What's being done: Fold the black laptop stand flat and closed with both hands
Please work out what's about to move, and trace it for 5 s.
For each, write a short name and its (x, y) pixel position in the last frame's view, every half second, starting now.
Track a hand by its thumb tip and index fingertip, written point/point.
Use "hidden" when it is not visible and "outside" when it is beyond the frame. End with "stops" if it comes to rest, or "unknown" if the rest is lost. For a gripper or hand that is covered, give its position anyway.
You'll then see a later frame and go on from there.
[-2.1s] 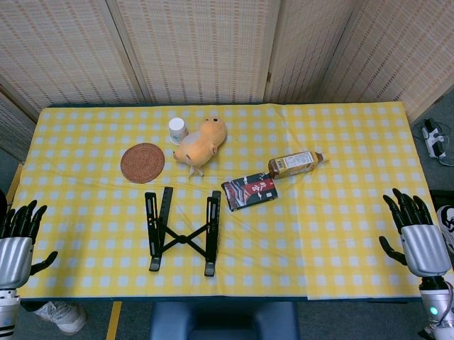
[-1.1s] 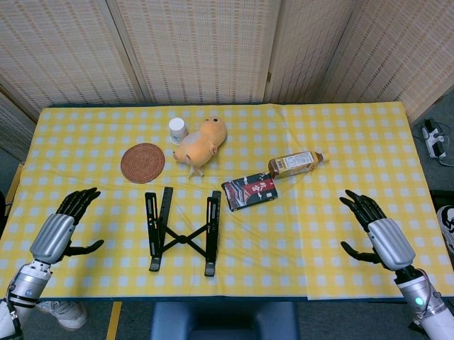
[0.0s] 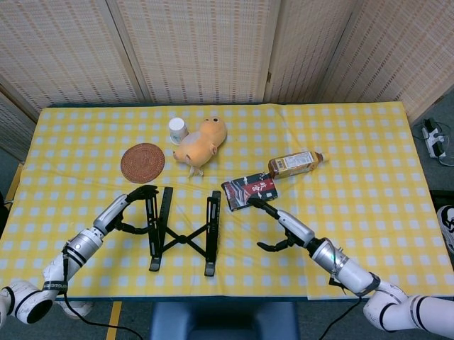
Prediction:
black laptop stand: (183, 232) (185, 233) (186, 237) (184, 243) stops
left robot hand: (153, 227)/(158, 191) (159, 229)/(166, 202) (154, 237)/(162, 216) (139, 266)/(148, 245) (135, 277)/(144, 258) (136, 277)/(145, 257) (136, 275)/(145, 255) (137, 272)/(147, 251) (136, 270)/(149, 241) (140, 274)/(151, 248) (152, 271)/(157, 256)
right robot hand: (258, 244)/(248, 201) (235, 241)/(225, 201) (226, 253)/(210, 213) (230, 286)/(204, 242) (226, 290)/(201, 248) (221, 286)/(198, 247) (222, 285)/(200, 252) (224, 288)/(202, 256) (226, 289)/(202, 253) (226, 290)/(200, 249) (228, 286)/(203, 245)

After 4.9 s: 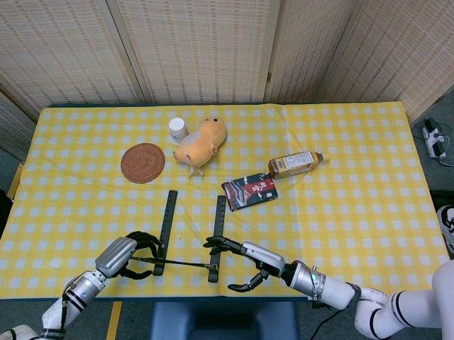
black laptop stand: (184, 246) (184, 246) (184, 246) (185, 247) (186, 247) (186, 247) (185, 246) (188, 239) (192, 236) stops
left robot hand: (152, 272)/(157, 256) (155, 266)/(158, 257) (155, 265)/(158, 258) (156, 264)/(159, 259) (156, 265)/(161, 256) (148, 266)/(158, 246) (137, 262)/(148, 236) (130, 253)/(140, 227) (130, 235)/(141, 208) (142, 223)/(159, 193) (156, 217)/(176, 185)
right robot hand: (228, 286)/(203, 245) (228, 285)/(204, 245) (228, 285)/(204, 244) (229, 284)/(205, 244) (229, 285)/(206, 245) (224, 287)/(202, 245) (219, 277)/(197, 232) (221, 243)/(209, 198) (239, 214)/(237, 172) (241, 247)/(220, 211) (241, 257)/(213, 228)

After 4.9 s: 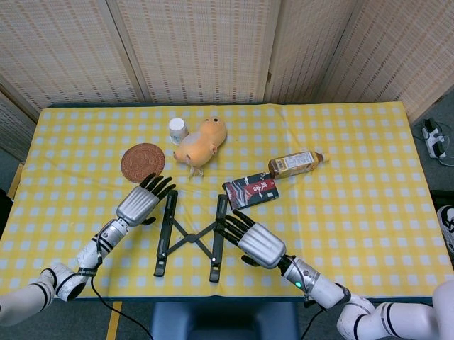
left robot hand: (155, 218)/(175, 186) (159, 216)/(178, 182) (163, 219)/(182, 185) (164, 221)/(181, 187) (164, 223)/(180, 188) (166, 226)/(181, 192) (169, 231)/(183, 195) (173, 235)/(188, 199) (164, 230)/(177, 191) (150, 224)/(160, 182) (142, 221)/(149, 179)
right robot hand: (242, 258)/(214, 229) (236, 254)/(209, 224) (232, 252)/(206, 223) (227, 253)/(199, 225) (222, 253)/(193, 227) (218, 253)/(189, 228) (213, 254)/(184, 228) (208, 254)/(180, 228) (211, 255)/(181, 233) (208, 257)/(182, 247) (205, 259)/(175, 252)

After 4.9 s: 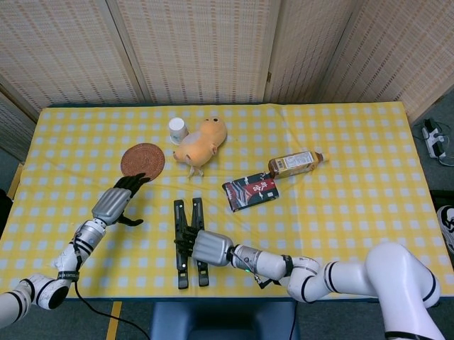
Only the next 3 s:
left robot hand: (143, 221)/(150, 179) (138, 222)/(144, 180) (136, 222)/(142, 180) (136, 223)/(142, 180) (135, 220)/(140, 176) (99, 208)/(96, 164) (70, 239)/(58, 194)
right robot hand: (206, 259)/(177, 251) (204, 260)/(167, 255) (201, 260)/(165, 255) (201, 261)/(170, 254) (195, 262)/(159, 248) (246, 223)/(216, 190) (335, 227)/(331, 182)

